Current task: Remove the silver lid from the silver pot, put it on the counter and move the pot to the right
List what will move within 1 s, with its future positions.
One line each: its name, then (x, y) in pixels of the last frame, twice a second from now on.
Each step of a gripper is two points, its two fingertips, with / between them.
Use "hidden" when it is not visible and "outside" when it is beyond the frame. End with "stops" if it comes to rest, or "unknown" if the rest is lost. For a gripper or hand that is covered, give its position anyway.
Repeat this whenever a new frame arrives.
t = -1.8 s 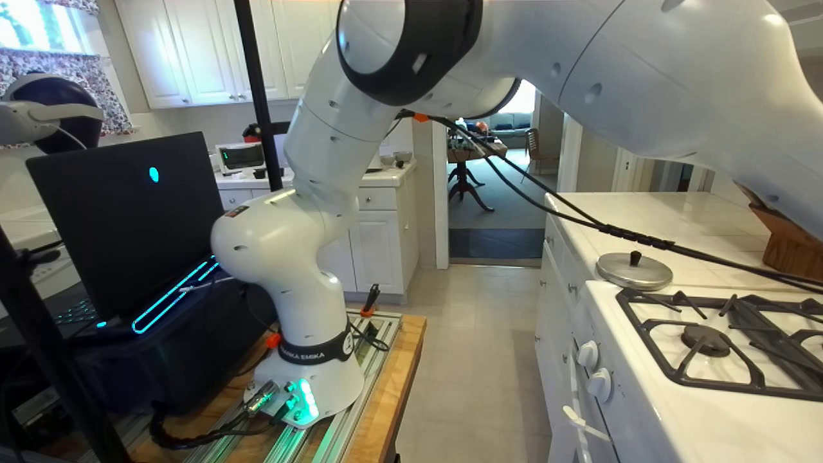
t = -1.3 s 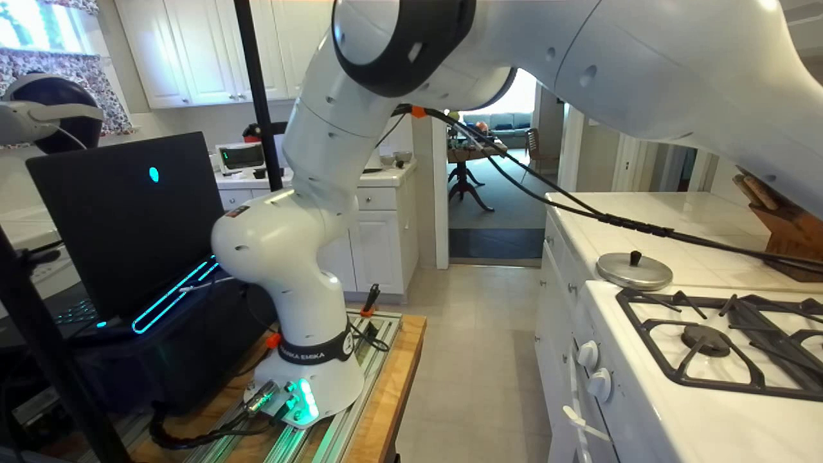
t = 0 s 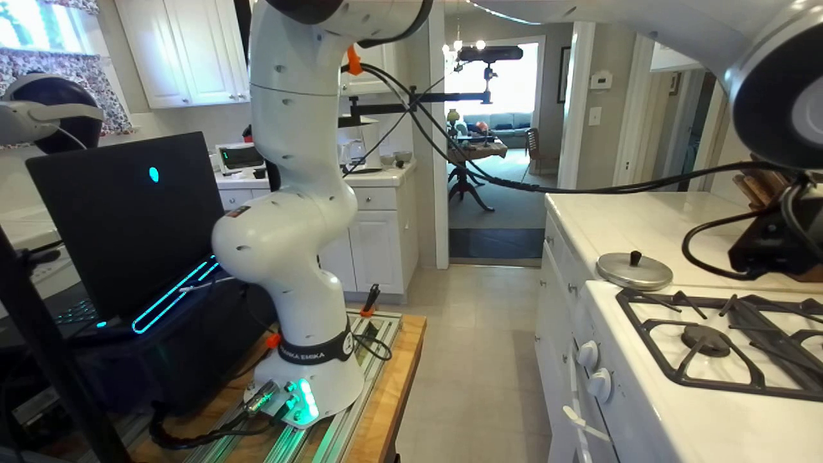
gripper: outside (808, 403)/(784, 341) (787, 365)/(756, 310)

